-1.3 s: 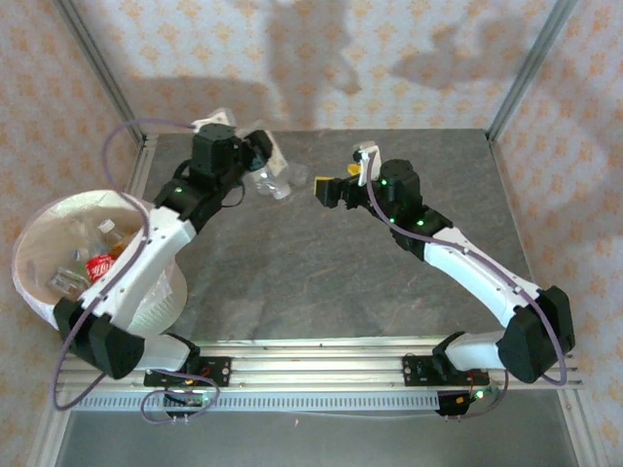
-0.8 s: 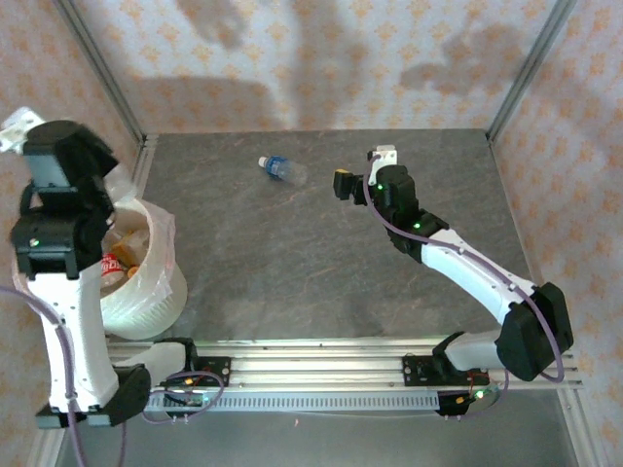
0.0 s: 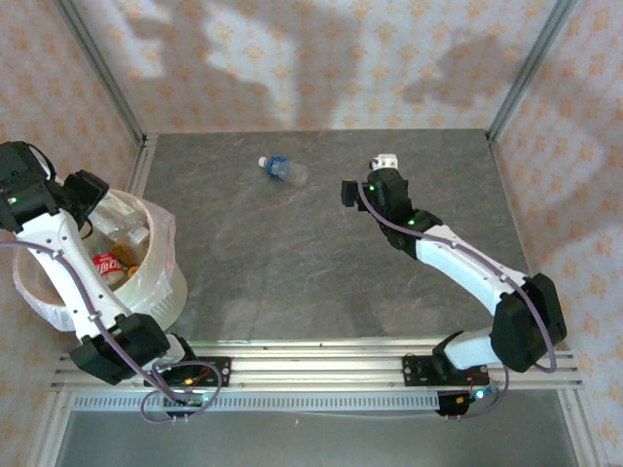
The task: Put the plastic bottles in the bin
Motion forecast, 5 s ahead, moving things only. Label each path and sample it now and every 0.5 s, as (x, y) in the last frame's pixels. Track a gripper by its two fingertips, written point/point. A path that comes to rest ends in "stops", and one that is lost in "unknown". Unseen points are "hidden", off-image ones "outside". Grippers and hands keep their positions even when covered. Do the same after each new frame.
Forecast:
clear square bottle with white label: (115, 216) (117, 220) (117, 229) (116, 228) hidden (116, 228) stops
clear bottle with blue label: (284, 169) (284, 169) (284, 169) (284, 169) (284, 169) (284, 169) (284, 169) (283, 171) (281, 175) (275, 162) (242, 149)
robot's left gripper: (84, 211)/(99, 190) (61, 219)/(91, 181) (101, 218)/(129, 185) (96, 212)/(123, 177) (175, 158)/(209, 136) (255, 143)/(287, 124) (268, 167)/(291, 146) (270, 177)/(291, 158) (272, 178)/(286, 166) (268, 167)/(283, 157) (248, 134)/(266, 124)
robot's right gripper: (351, 182)/(388, 182) (346, 172)/(383, 172) (345, 173)/(381, 175) (344, 176)/(380, 178) (357, 179)/(393, 183) (383, 186)/(421, 193) (389, 197)/(427, 203) (389, 199)/(428, 205) (391, 200)/(430, 206) (381, 198)/(418, 201) (372, 189)/(409, 189)

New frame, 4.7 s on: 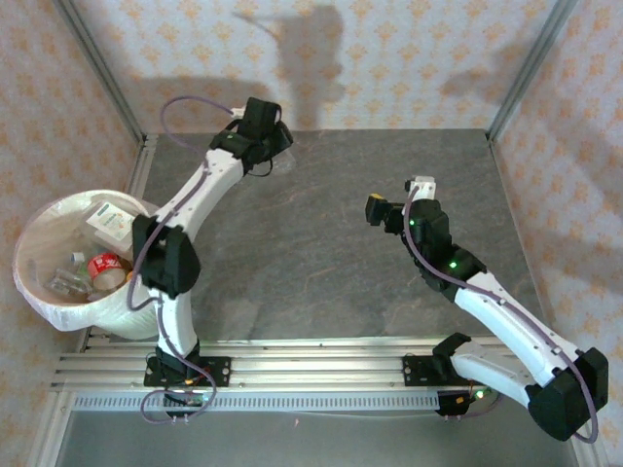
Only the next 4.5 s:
clear bottle with blue label: (270, 155) (223, 145) (96, 178) (28, 219) (39, 247) hidden hidden hidden hidden (69, 253)
robot's left gripper: (265, 147)/(281, 136) (220, 130)/(241, 122) (71, 155)/(99, 141) (23, 246)/(47, 229) (36, 268)/(66, 243) (33, 255)/(72, 217) (114, 176)/(146, 149) (231, 157)/(270, 157) (215, 196)/(251, 202) (189, 215)/(224, 214)
robot's right gripper: (376, 196)/(413, 198) (369, 188)/(406, 189) (364, 189)/(400, 190) (356, 181)/(392, 180) (352, 181)/(387, 180) (349, 183)/(384, 182) (357, 180)/(394, 181) (418, 182)/(456, 194) (442, 214)/(475, 227) (422, 218)/(454, 226)

